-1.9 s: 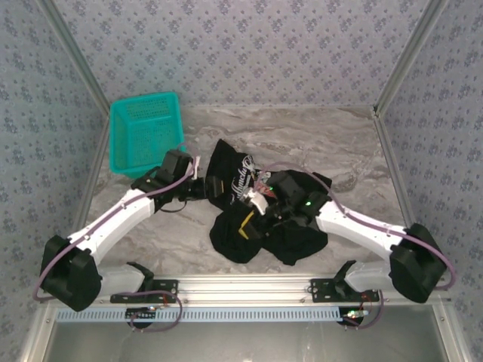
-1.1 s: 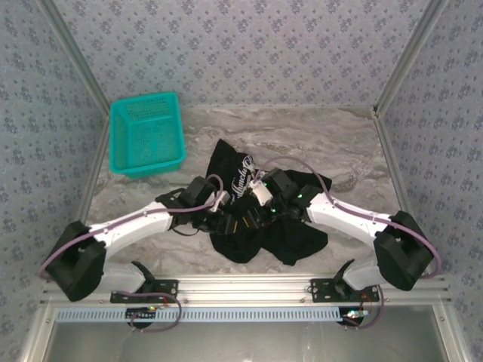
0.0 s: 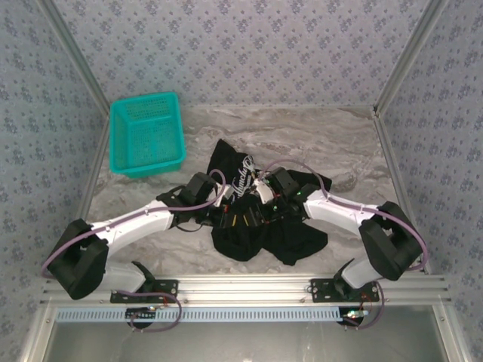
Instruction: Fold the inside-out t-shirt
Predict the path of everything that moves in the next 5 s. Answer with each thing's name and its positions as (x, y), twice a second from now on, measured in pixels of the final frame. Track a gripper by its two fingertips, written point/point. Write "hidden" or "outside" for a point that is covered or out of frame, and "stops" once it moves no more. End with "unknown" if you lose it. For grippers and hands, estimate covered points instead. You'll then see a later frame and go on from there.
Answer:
robot's left gripper: (234, 221)/(234, 221) (229, 212)/(232, 213) (236, 201)/(244, 204) (234, 183)/(234, 183) (231, 189)/(232, 189) (227, 199)/(236, 203) (232, 186)/(243, 190) (252, 189)/(252, 189) (246, 175)/(246, 175) (248, 181)/(248, 181) (247, 183)/(247, 183)
robot's right gripper: (246, 221)/(253, 218) (255, 195)/(255, 195) (257, 183)/(257, 183) (266, 183)/(266, 183) (271, 171)/(271, 171) (265, 164)/(266, 164) (263, 171)/(263, 171) (267, 179)/(268, 179) (275, 193)/(286, 189) (254, 195)/(260, 189) (252, 191)/(252, 191)

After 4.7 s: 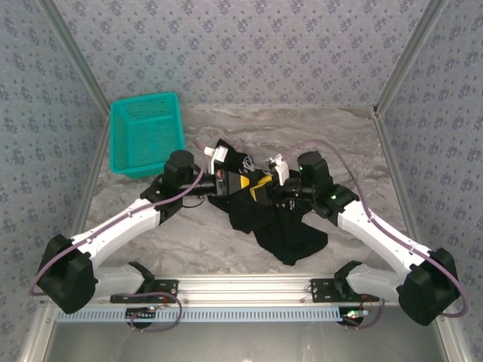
robot's left gripper: (248, 182)/(248, 182) (246, 184)/(246, 184) (228, 182)/(238, 185) (238, 188)/(247, 193) (237, 191)/(237, 191) (238, 196)/(238, 196) (238, 196)/(238, 196) (228, 200)/(230, 201) (215, 206)/(225, 209) (240, 199)/(249, 198) (247, 199)/(249, 199)
robot's right gripper: (251, 191)/(256, 185) (254, 191)/(255, 191) (250, 174)/(250, 174) (245, 176)/(245, 176) (262, 178)/(269, 175) (255, 191)/(264, 186) (250, 185)/(254, 183) (267, 175)/(267, 175) (265, 187)/(265, 187) stops

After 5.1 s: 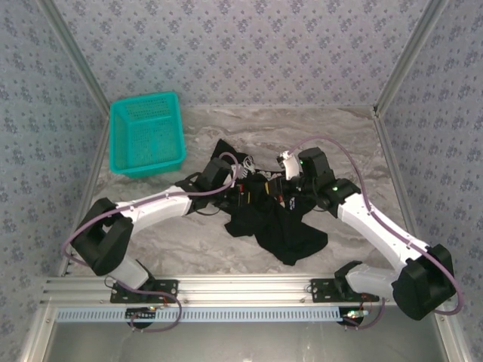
black floral t-shirt: (267, 203) (267, 201) (266, 202) (259, 205) (257, 204) (261, 191) (263, 184) (262, 191) (261, 192) (256, 190) (247, 183)
robot's left gripper: (248, 198)/(248, 198) (222, 187)/(222, 187) (207, 198)/(207, 198) (159, 197)/(159, 197) (158, 181)/(158, 181) (233, 131)/(233, 131) (238, 111)/(238, 111) (249, 123)/(249, 123) (231, 120)/(231, 120) (207, 115)/(207, 115) (181, 108)/(181, 108)
robot's right gripper: (266, 186)/(267, 186) (289, 169)/(289, 169) (267, 178)/(267, 178) (213, 212)/(214, 212) (208, 198)/(208, 198) (265, 145)/(265, 145) (296, 125)/(297, 124) (294, 132)/(307, 129) (284, 173)/(301, 169) (283, 227)/(300, 226) (307, 187)/(308, 187)

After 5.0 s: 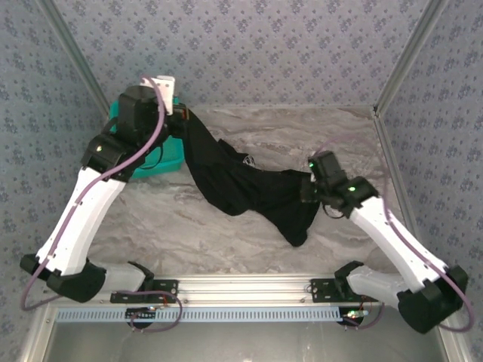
black floral t-shirt: (247, 183) (217, 170) (216, 196) (216, 196) (228, 189) (230, 192) (230, 192) (230, 190) (230, 198) stops
robot's left gripper: (182, 108)/(182, 108) (118, 109)/(118, 109) (140, 152)/(140, 152) (144, 156)/(144, 156) (144, 161)/(144, 161) (147, 178)/(147, 178) (149, 178)/(149, 178) (141, 168)/(141, 168) (128, 180)/(128, 180) (134, 182)/(134, 182) (135, 180)/(135, 180)
robot's right gripper: (307, 188)/(307, 188) (274, 222)/(281, 220) (276, 211)/(290, 210) (260, 222)/(270, 220) (303, 185)/(304, 185) (306, 225)/(318, 229) (304, 209)/(316, 214) (316, 184)/(317, 184) (301, 231)/(308, 234) (301, 216)/(311, 219) (287, 219)/(297, 217)

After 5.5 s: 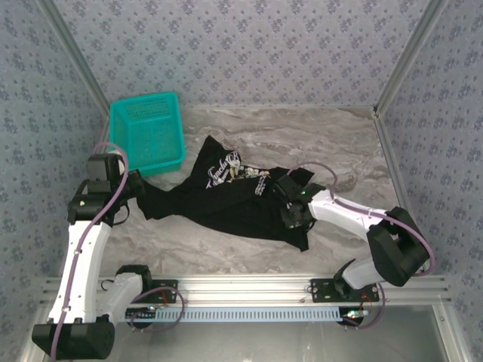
black floral t-shirt: (231, 198) (232, 197) (226, 187) (228, 188) (229, 173) (229, 159) (230, 144) (222, 153) (243, 130) (241, 101) (243, 115)
robot's left gripper: (135, 180)/(135, 180) (134, 178)/(134, 178) (125, 157)/(125, 157) (128, 159)/(128, 159) (128, 159)/(128, 159) (128, 159)/(128, 159) (76, 108)/(76, 108) outside (97, 17)/(97, 17) outside (170, 178)/(170, 178)
robot's right gripper: (292, 221)/(298, 220) (302, 209)/(303, 209) (303, 173)/(303, 173) (288, 209)/(288, 209) (284, 209)/(288, 210) (286, 208)/(287, 208) (372, 92)/(373, 92) (442, 70)/(443, 70) (397, 26)/(397, 26) (423, 2)/(424, 3) (345, 196)/(346, 196)

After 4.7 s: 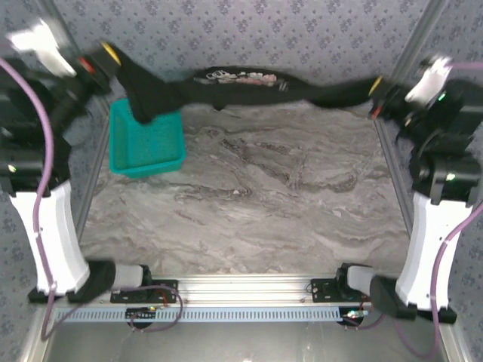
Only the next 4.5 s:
black floral t-shirt: (238, 89) (246, 132) (254, 176) (258, 196) (258, 196) (256, 197) (252, 198) (249, 199) stops
robot's left gripper: (110, 47)/(110, 47) (171, 207)/(171, 207) (147, 216)/(162, 210) (194, 182)/(212, 179) (219, 165)/(235, 164) (217, 170)/(232, 168) (209, 178)/(222, 175) (194, 184)/(207, 181) stops
robot's right gripper: (378, 81)/(379, 81) (341, 214)/(342, 214) (336, 195)/(351, 202) (340, 163)/(350, 166) (329, 167)/(340, 169) (329, 172)/(334, 173) (349, 169)/(350, 169) (354, 175)/(354, 175) (309, 154)/(321, 154) (314, 157)/(319, 156)

